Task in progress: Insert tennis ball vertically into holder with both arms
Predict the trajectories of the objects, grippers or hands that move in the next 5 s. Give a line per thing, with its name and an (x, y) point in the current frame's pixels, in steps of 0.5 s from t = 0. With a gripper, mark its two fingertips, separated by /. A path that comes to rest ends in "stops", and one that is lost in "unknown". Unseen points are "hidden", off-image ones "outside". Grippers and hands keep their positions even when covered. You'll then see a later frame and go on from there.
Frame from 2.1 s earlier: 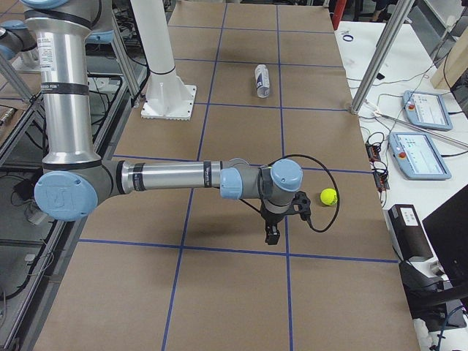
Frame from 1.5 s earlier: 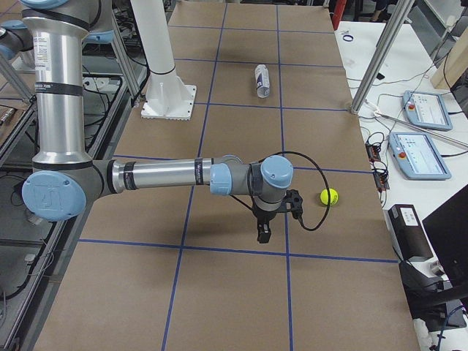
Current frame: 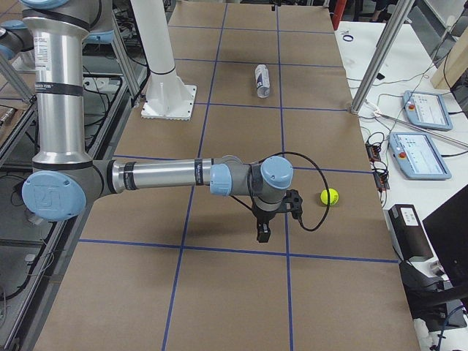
robot's left gripper: (277, 7)/(272, 11) (280, 35)/(268, 37) (277, 58)/(263, 61) (271, 75)/(255, 78) (271, 82)/(255, 85) (271, 83)/(255, 84) (271, 85)/(255, 86) (273, 90)/(257, 91) stops

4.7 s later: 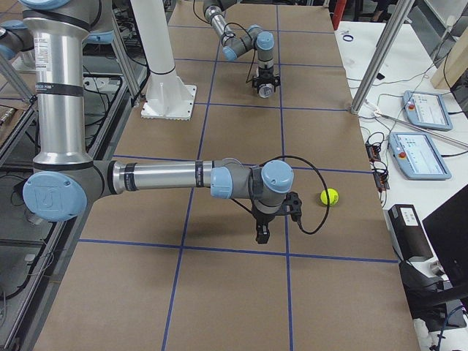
clear tennis ball can: (264, 81) (264, 81) (265, 81) (265, 81) (265, 81) (270, 82) (275, 83) (278, 84) (276, 85) (274, 86) (273, 88)
robot's left gripper: (273, 92)/(258, 93) (273, 92)/(258, 93) (273, 92)/(258, 93) (273, 92)/(258, 94) (273, 93)/(259, 94) (274, 93)/(260, 94) (282, 84)/(268, 87) (288, 78)/(274, 83) (288, 76)/(273, 81) (285, 75)/(270, 79) (282, 72)/(268, 76)
robot's right gripper: (256, 215)/(259, 239) (256, 215)/(259, 239) (256, 215)/(259, 239) (256, 215)/(259, 239) (256, 215)/(259, 239) (256, 214)/(259, 239) (258, 213)/(260, 237) (259, 212)/(262, 236) (259, 212)/(262, 236) (261, 207)/(265, 231) (265, 200)/(271, 223)

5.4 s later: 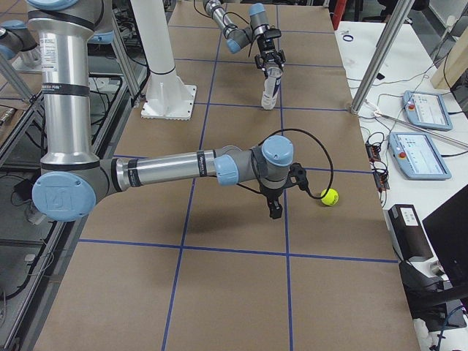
yellow tennis ball: hidden hidden (270, 175) (270, 175) (270, 173) (270, 170) (270, 166) (272, 142) (274, 113) (275, 90) (273, 74)
robot's right gripper: (265, 192)/(273, 214) (263, 176)/(269, 196) (261, 165)/(265, 183) (263, 168)/(267, 184) (267, 167)/(272, 183) (268, 169)/(272, 182) (268, 163)/(272, 175) (270, 147)/(273, 158) (275, 112)/(276, 124) (275, 81)/(274, 93) (273, 63)/(271, 74)

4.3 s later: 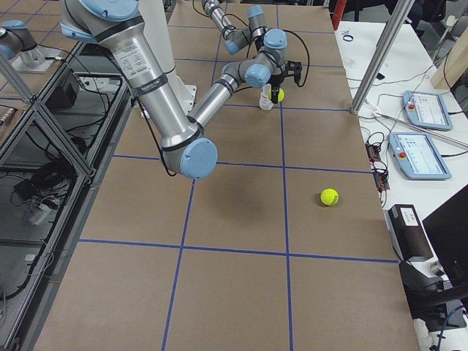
yellow tennis ball: (276, 95) (273, 79) (271, 64) (271, 65) (271, 67) (271, 70) (270, 87) (268, 102) (268, 102) hidden hidden
robot's right gripper: (276, 92)/(275, 103) (275, 66)/(273, 77) (271, 61)/(269, 72) (271, 62)/(269, 73) (271, 62)/(269, 73) (271, 62)/(269, 73) (271, 61)/(269, 74) (272, 61)/(269, 74) (283, 72)/(280, 85) (308, 106)/(305, 120) (322, 126)/(320, 141)

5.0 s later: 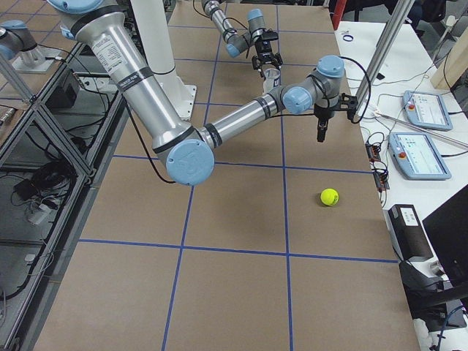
yellow tennis ball: (329, 197) (329, 197) (329, 197) (329, 197) (329, 197) (329, 197) (330, 188) (331, 175) (319, 144) (291, 93) (281, 77)
robot's right gripper: (323, 126)/(321, 141) (324, 139)/(323, 154) (329, 165)/(328, 180) (332, 182)/(332, 198) (331, 185)/(331, 201) (328, 189)/(329, 204) (328, 191)/(329, 204) (331, 185)/(332, 197) (323, 135)/(321, 147) (291, 85)/(289, 97) (272, 65)/(270, 77)

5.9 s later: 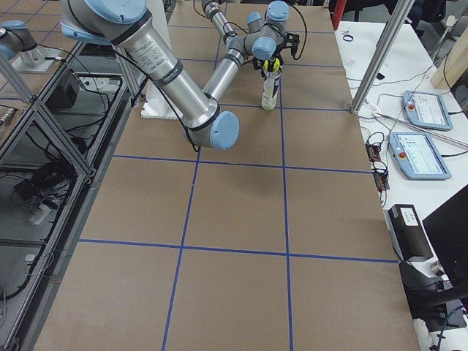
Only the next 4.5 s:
yellow tennis ball: (272, 65) (272, 66) (272, 67) (272, 70) (271, 81) (270, 92) stops
robot's left gripper: (279, 74)/(264, 77) (279, 74)/(264, 77) (279, 74)/(264, 77) (279, 74)/(264, 77) (279, 74)/(264, 77) (278, 70)/(262, 73) (276, 52)/(261, 55) (292, 35)/(280, 40) (305, 20)/(300, 25) (303, 13)/(301, 19)
robot's right gripper: (272, 60)/(270, 71) (272, 60)/(271, 72) (272, 61)/(271, 72) (272, 61)/(271, 73) (273, 59)/(270, 74) (275, 60)/(272, 75) (282, 74)/(279, 90) (291, 103)/(290, 120) (297, 140)/(299, 158) (291, 168)/(294, 187)

